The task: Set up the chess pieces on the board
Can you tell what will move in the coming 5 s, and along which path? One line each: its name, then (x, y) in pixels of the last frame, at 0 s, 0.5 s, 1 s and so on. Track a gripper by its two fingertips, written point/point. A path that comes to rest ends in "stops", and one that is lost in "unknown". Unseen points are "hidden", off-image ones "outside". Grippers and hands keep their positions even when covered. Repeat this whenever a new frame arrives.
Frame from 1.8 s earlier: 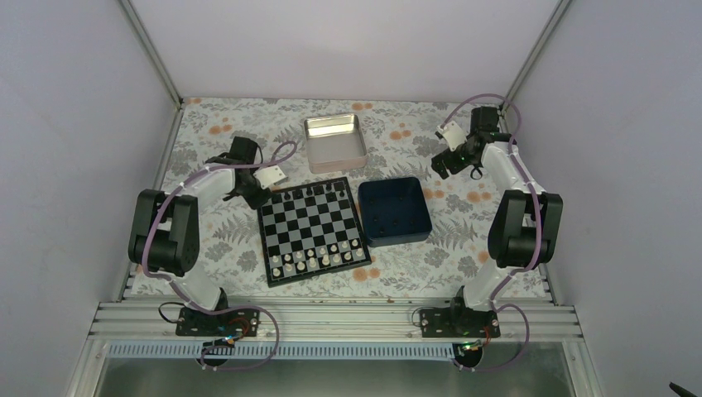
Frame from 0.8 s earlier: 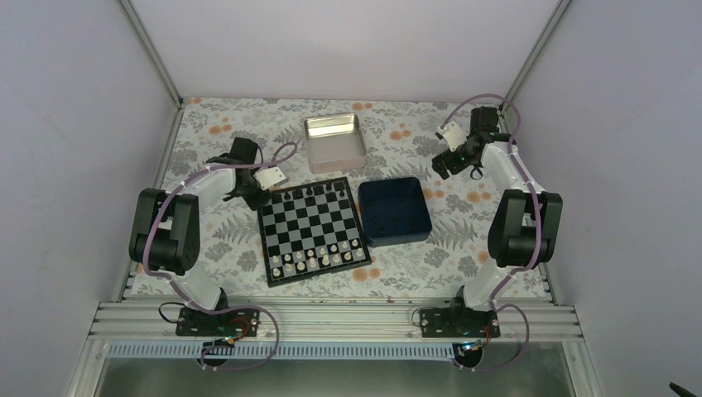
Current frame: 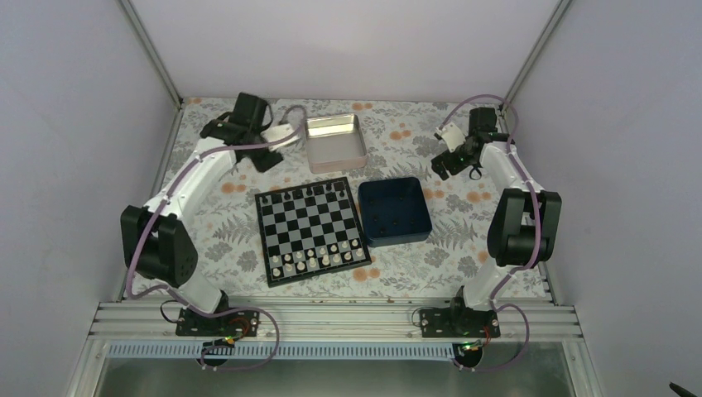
robot's left gripper: (271, 146)/(280, 161) (379, 149)/(382, 173) (401, 169)/(402, 190) (404, 181)/(404, 196) (401, 188)/(401, 203) (401, 188)/(402, 202) (403, 190)/(403, 203) (403, 194)/(403, 199) (403, 193)/(403, 193) (373, 176)/(373, 176) (288, 194)/(289, 195)

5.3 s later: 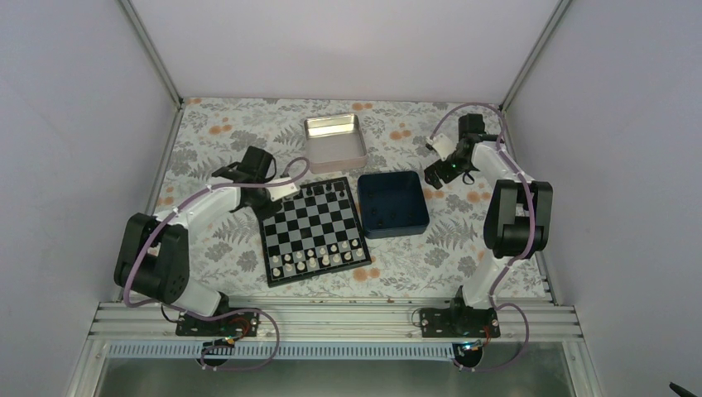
robot's left gripper: (275, 206)/(276, 206) (271, 208)/(271, 209) (269, 208)/(269, 209) (268, 207)/(270, 211) (275, 175)/(278, 180) (356, 155)/(358, 162) (384, 181)/(385, 189) (380, 187)/(381, 195) (374, 188)/(375, 197) (375, 193)/(375, 202) (379, 186)/(379, 196)

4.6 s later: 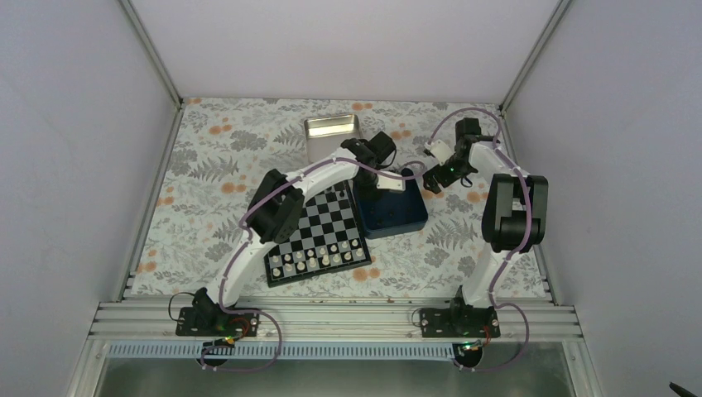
robot's left gripper: (376, 192)/(376, 201) (380, 187)/(379, 197) (370, 191)/(369, 201) (369, 189)/(368, 199) (369, 191)/(368, 200) (368, 193)/(367, 199) (367, 196)/(367, 196) (374, 182)/(374, 182) (310, 185)/(310, 186) (289, 199)/(289, 200) (283, 207)/(283, 207)

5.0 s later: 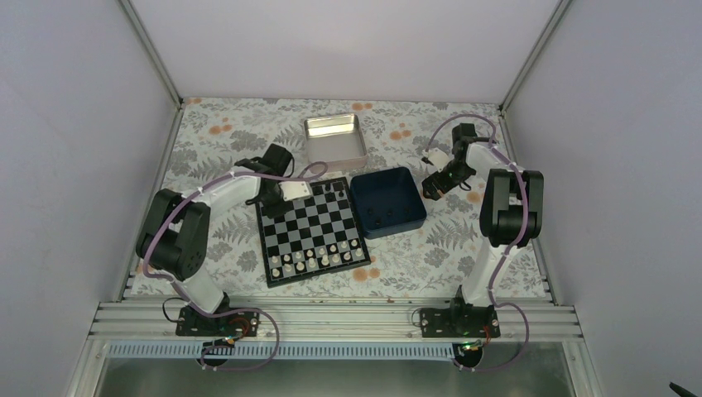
robot's left gripper: (283, 207)/(283, 207) (280, 205)/(280, 205) (278, 206)/(278, 207) (278, 202)/(279, 204) (296, 167)/(300, 180) (377, 167)/(377, 186) (376, 197)/(375, 205) (372, 204)/(371, 211) (372, 206)/(372, 212) (371, 206)/(370, 211) (372, 212)/(371, 213)

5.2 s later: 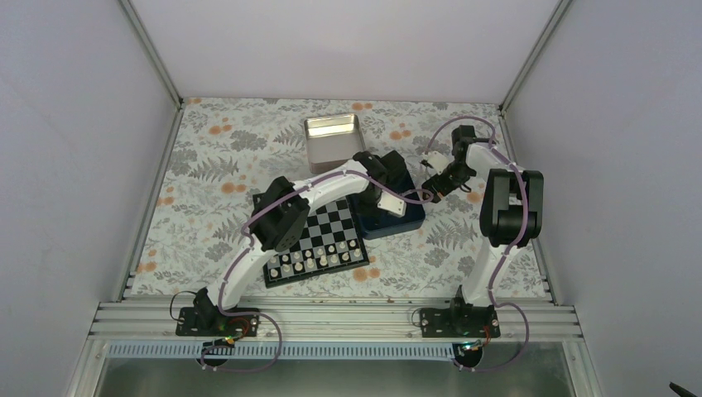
robot's left gripper: (371, 212)/(371, 213) (373, 200)/(373, 201) (348, 174)/(348, 175) (302, 191)/(302, 191) (297, 202)/(297, 203) (292, 200)/(292, 201) (291, 203)/(291, 204) (290, 203)/(290, 204) (290, 203)/(291, 205) (311, 177)/(312, 181) (390, 162)/(390, 175)

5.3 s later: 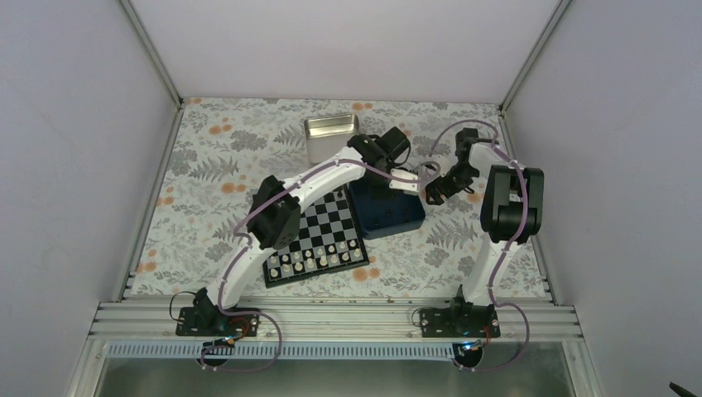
robot's left gripper: (392, 192)/(392, 199) (393, 206)/(391, 213) (392, 205)/(391, 213) (390, 209)/(389, 217) (390, 210)/(389, 215) (390, 213)/(390, 214) (388, 208)/(388, 208) (351, 175)/(351, 175) (307, 196)/(307, 196) (299, 198)/(299, 198) (299, 199)/(299, 199)

